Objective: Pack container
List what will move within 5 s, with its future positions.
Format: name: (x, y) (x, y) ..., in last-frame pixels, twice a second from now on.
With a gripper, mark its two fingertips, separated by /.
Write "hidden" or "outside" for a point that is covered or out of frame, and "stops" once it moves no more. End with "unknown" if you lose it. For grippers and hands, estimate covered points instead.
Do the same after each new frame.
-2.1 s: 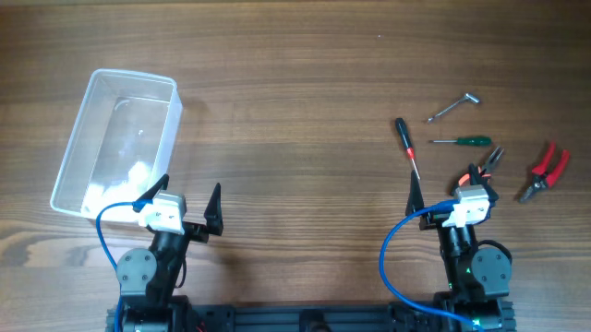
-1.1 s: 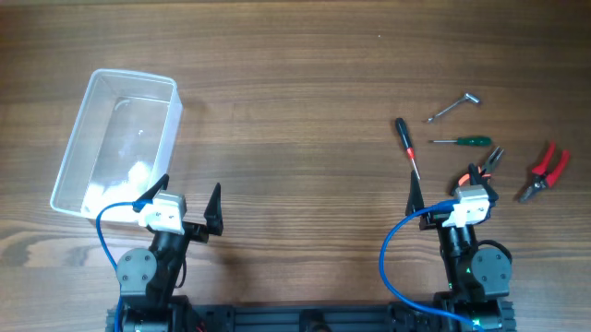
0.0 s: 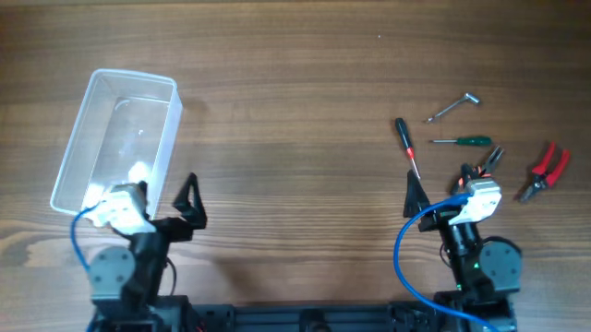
clear plastic container: (118, 146) (118, 146) (119, 146) (122, 146) (127, 145) (131, 140) (132, 127) (132, 127) (175, 101) (296, 132) (297, 146)
robot's left gripper: (145, 181)/(191, 174) (131, 198)/(178, 170) (79, 238)/(89, 185) (87, 236)/(94, 191) (105, 224)/(119, 185) (110, 219)/(118, 197) (116, 200)/(116, 200) (117, 199)/(117, 199) (132, 160)/(132, 160) (219, 139)/(220, 139) (226, 147)/(226, 147)
robot's right gripper: (411, 171)/(459, 165) (398, 141)/(445, 142) (392, 142)/(437, 141) (392, 142)/(437, 141) (392, 142)/(437, 141) (392, 143)/(437, 142) (392, 143)/(437, 142) (392, 143)/(437, 142) (392, 142)/(437, 141) (425, 124)/(476, 133) (429, 127)/(481, 137)

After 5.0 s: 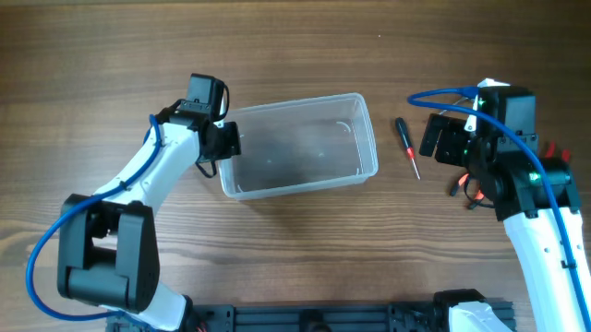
black and red screwdriver: (406, 147) (406, 147) (406, 147) (406, 147) (406, 147) (406, 147) (406, 147) (406, 147) (404, 148) (397, 141) (379, 124)
robot's left gripper: (226, 147)/(226, 147) (214, 139)/(241, 137) (183, 99)/(232, 93) (90, 157)/(133, 121) stops
robot's right gripper: (429, 127)/(481, 137) (429, 129)/(481, 140) (430, 130)/(486, 134) (398, 110)/(445, 106) (381, 137)/(419, 128) (384, 146)/(422, 140) (386, 144)/(419, 139) (400, 142)/(406, 141) (401, 142)/(406, 142) (405, 128)/(410, 128) (355, 114)/(360, 110)

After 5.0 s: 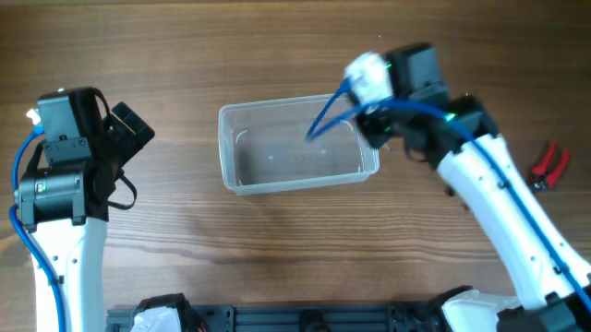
black and red screwdriver: (379, 124) hidden hidden hidden hidden (311, 152) stops
robot's right gripper: (355, 114)/(360, 110) (314, 140)/(316, 135) (307, 138)/(309, 132) (298, 167)/(299, 162) (282, 138)/(304, 98) (451, 54)/(480, 91) (443, 68)/(468, 103) (441, 81)/(462, 116) (441, 92)/(464, 124) (445, 102)/(450, 111) (445, 106)/(445, 107)

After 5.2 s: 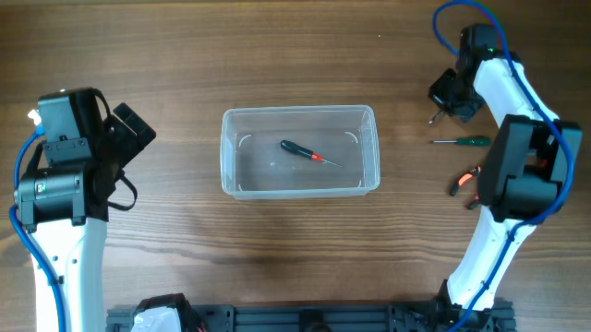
silver L-shaped socket wrench: (452, 104) (383, 132) (314, 160) (300, 166) stops
green screwdriver: (462, 141) (462, 141) (462, 141) (462, 141) (462, 141) (462, 141) (462, 141) (462, 141) (463, 139) (433, 88) hidden
robot's right gripper: (442, 105)/(443, 105) (325, 118)/(325, 117) (302, 164)/(302, 163) (294, 151)/(311, 112) (463, 62)/(492, 91) (461, 113)/(476, 149) (460, 123)/(470, 158) (464, 133)/(468, 151) (466, 137)/(466, 140) (437, 95)/(440, 97) (305, 113)/(306, 109)

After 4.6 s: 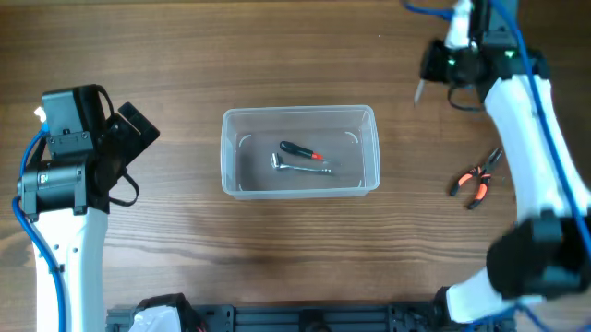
green screwdriver: (426, 76) hidden hidden (300, 153) stops
orange and black pliers: (478, 177) (478, 177) (478, 177) (478, 177) (478, 177) (478, 177) (478, 177) (475, 173) (462, 135) (322, 131) (275, 140)
robot's right gripper: (425, 64)/(429, 65) (291, 126)/(291, 121) (288, 164)/(287, 155) (298, 133)/(329, 103) (497, 106)/(531, 146) (470, 148)/(494, 186) (450, 152)/(474, 186) (458, 166)/(462, 173) (450, 152)/(452, 154) (320, 139)/(321, 136) (285, 158)/(286, 155)

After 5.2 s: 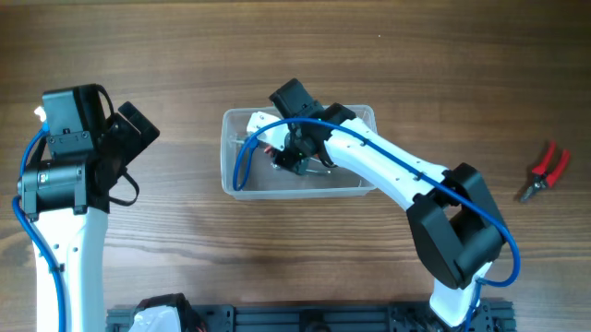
red-handled snips: (546, 172) (546, 172) (546, 172) (546, 172) (546, 172) (546, 172) (543, 172) (535, 171) (472, 149) (342, 110) (319, 173)
robot's left gripper: (98, 157)/(140, 122) (88, 159)/(131, 123) (61, 177)/(99, 135) (63, 177)/(101, 135) (63, 177)/(102, 136) stops
robot's right gripper: (277, 158)/(281, 148) (280, 150)/(294, 129) (456, 87)/(484, 101) (537, 126)/(561, 155) (537, 144)/(563, 173) (529, 146)/(556, 174) (521, 145)/(549, 168) (535, 158)/(538, 160) (505, 129)/(508, 130) (328, 122)/(329, 119) (310, 180)/(312, 171)

